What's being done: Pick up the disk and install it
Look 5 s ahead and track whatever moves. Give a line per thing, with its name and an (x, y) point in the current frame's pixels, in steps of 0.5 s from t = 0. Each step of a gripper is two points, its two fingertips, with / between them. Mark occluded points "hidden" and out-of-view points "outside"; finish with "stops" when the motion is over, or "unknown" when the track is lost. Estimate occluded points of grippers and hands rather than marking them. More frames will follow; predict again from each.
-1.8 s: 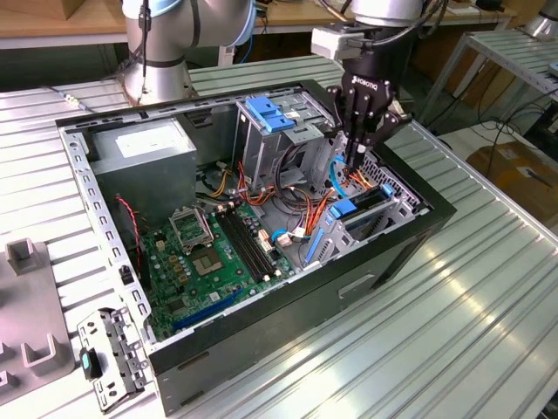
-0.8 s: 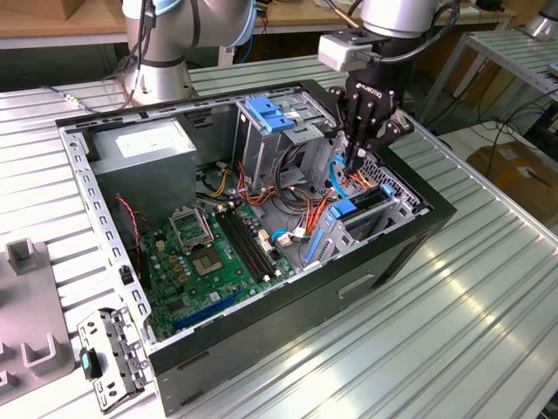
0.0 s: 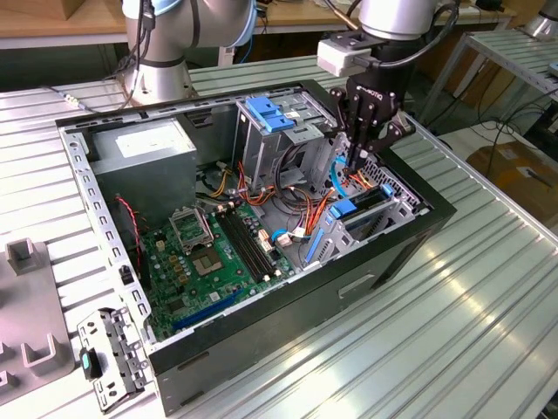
gripper: (356, 163)/(359, 166) (360, 165)/(363, 167) (362, 169)/(365, 171) (360, 172)/(363, 174) (362, 175)/(365, 177) stops

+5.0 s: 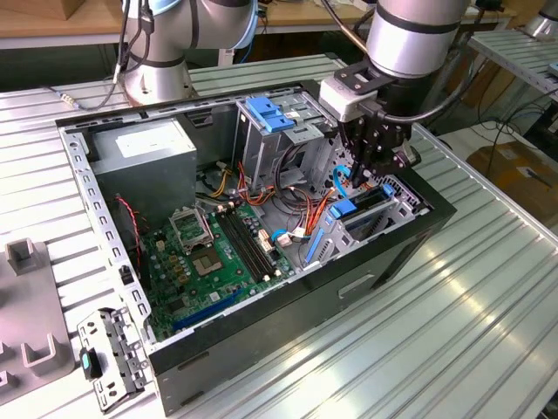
gripper: (360, 177)/(363, 180) (365, 183)/(368, 186) (365, 183)/(368, 186) (368, 185)/(371, 188) (367, 185)/(370, 188) (366, 185)/(369, 188) (365, 185)/(368, 188) (367, 184)/(370, 187) (367, 185)/(370, 188) stops

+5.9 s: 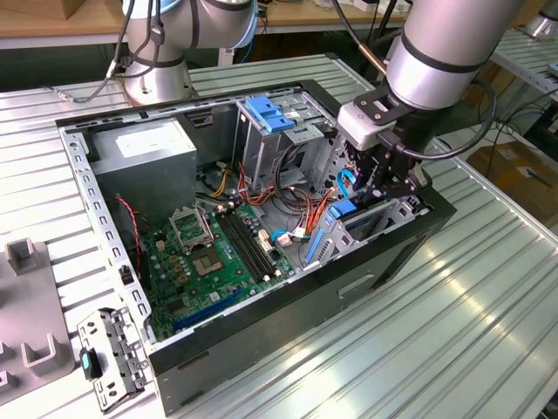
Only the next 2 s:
gripper: (362, 184)/(371, 194) (365, 178)/(375, 188) (366, 176)/(376, 187) (370, 180)/(372, 183) (371, 181)/(371, 182)

